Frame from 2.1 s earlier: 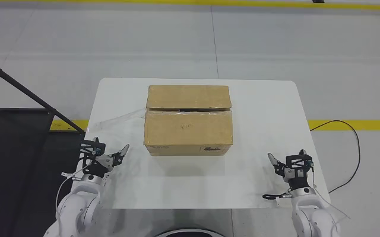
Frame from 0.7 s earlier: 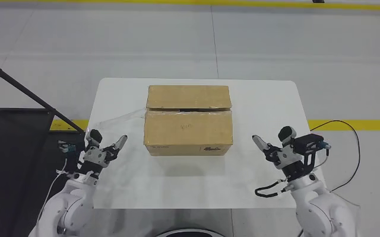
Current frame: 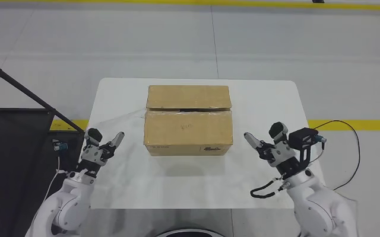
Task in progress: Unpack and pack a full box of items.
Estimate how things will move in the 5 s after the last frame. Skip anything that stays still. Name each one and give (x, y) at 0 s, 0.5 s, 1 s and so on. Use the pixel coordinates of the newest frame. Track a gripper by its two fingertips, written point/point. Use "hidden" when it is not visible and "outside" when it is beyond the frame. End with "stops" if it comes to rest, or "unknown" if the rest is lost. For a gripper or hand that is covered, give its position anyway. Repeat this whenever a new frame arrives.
robot's left gripper: (92, 130)/(123, 134) (94, 125)/(119, 124) (94, 126)/(118, 124) (95, 126)/(118, 123) (102, 124)/(123, 124) (115, 127)/(138, 137) (123, 135)/(147, 150) (129, 143)/(153, 163) stops
robot's right gripper: (243, 136)/(275, 124) (233, 120)/(248, 117) (227, 112)/(236, 113) (227, 109)/(231, 112) (241, 119)/(230, 117) (235, 155)/(228, 140) (223, 170)/(222, 153) (229, 141)/(220, 135) (228, 140)/(219, 135) (222, 105)/(216, 123) (220, 93)/(216, 116)

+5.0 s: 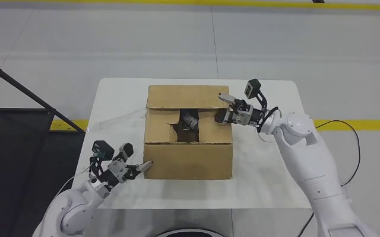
robot's left gripper: (127, 144)/(152, 162) (127, 146)/(151, 164) (130, 146)/(154, 163) (135, 145)/(160, 162) (136, 145)/(162, 162) (135, 145)/(160, 162) (122, 139)/(145, 154) (107, 135)/(134, 139) (119, 131)/(148, 136) (109, 132)/(135, 137) (116, 135)/(145, 151)
robot's right gripper: (220, 93)/(216, 116) (222, 73)/(217, 97) (225, 54)/(220, 80) (220, 45)/(222, 70) (216, 52)/(221, 75) (212, 59)/(219, 81) (201, 57)/(204, 77) (180, 88)/(191, 106) (175, 88)/(184, 108) (165, 85)/(174, 105) (146, 79)/(158, 97)

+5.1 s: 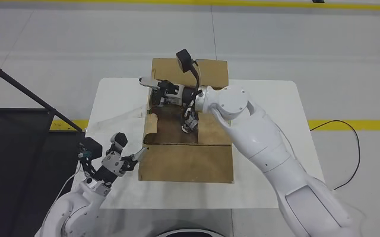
robot's left gripper: (119, 133)/(148, 149) (120, 125)/(149, 134) (100, 128)/(127, 133) (97, 133)/(123, 134) (96, 133)/(121, 133) (81, 128)/(110, 130) (100, 113)/(134, 126) (165, 103)/(196, 114) (167, 108)/(198, 119) (187, 122)/(212, 118) (195, 125)/(217, 119)
robot's right gripper: (141, 79)/(154, 97) (127, 91)/(144, 104) (135, 96)/(150, 102) (164, 114)/(175, 108) (175, 109)/(185, 107) (180, 125)/(189, 112) (213, 152)/(216, 124) (248, 150)/(243, 128) stops

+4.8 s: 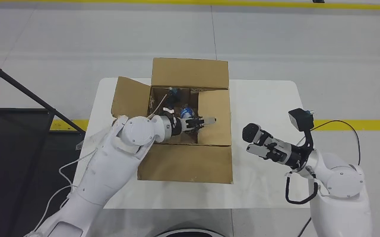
robot's left gripper: (192, 124)/(216, 119) (196, 125)/(217, 119) (199, 123)/(218, 118) (211, 115)/(234, 115) (233, 113)/(260, 114) (239, 120)/(270, 121) (241, 122)/(271, 122) (225, 105)/(251, 102) (148, 102)/(151, 101) (135, 110)/(134, 109) (114, 103)/(100, 97)
robot's right gripper: (248, 149)/(244, 128) (248, 149)/(244, 128) (248, 149)/(244, 128) (253, 147)/(248, 127) (289, 157)/(278, 137) (293, 160)/(282, 141) (291, 159)/(281, 141) (280, 148)/(282, 127) (219, 125)/(248, 106) (210, 122)/(240, 103) (183, 127)/(213, 103)

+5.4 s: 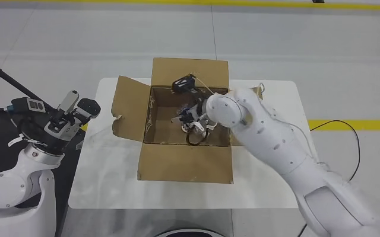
clear plastic bottle with blue label: (192, 121) (192, 121) (192, 121) (190, 120) (185, 118) (179, 116) (182, 111) (189, 105) (208, 99) (278, 93) (290, 113)
robot's right gripper: (171, 122)/(198, 105) (171, 124)/(197, 108) (176, 125)/(200, 110) (184, 122)/(195, 116) (177, 119)/(186, 113) (169, 120)/(177, 112) (175, 114)/(184, 104) (177, 113)/(187, 102) (193, 99)/(205, 89) (268, 88)/(280, 89) (282, 108)/(294, 111)

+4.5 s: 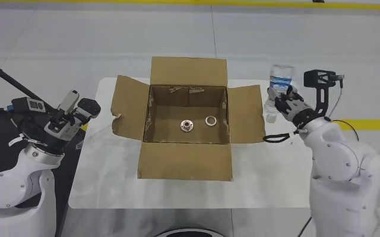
clear plastic bottle with blue label: (278, 93) (290, 113) (288, 118) (287, 122) (287, 124) (286, 125) (287, 126) (285, 128) (283, 129) hidden hidden
robot's right gripper: (268, 88)/(280, 89) (282, 108)/(294, 111) (280, 117)/(291, 119) (280, 122)/(292, 124) (277, 124)/(290, 126) (274, 124)/(297, 127) (275, 126)/(300, 129) (275, 122)/(307, 126) (259, 92)/(298, 90) (203, 99)/(224, 85) (198, 114)/(210, 106)

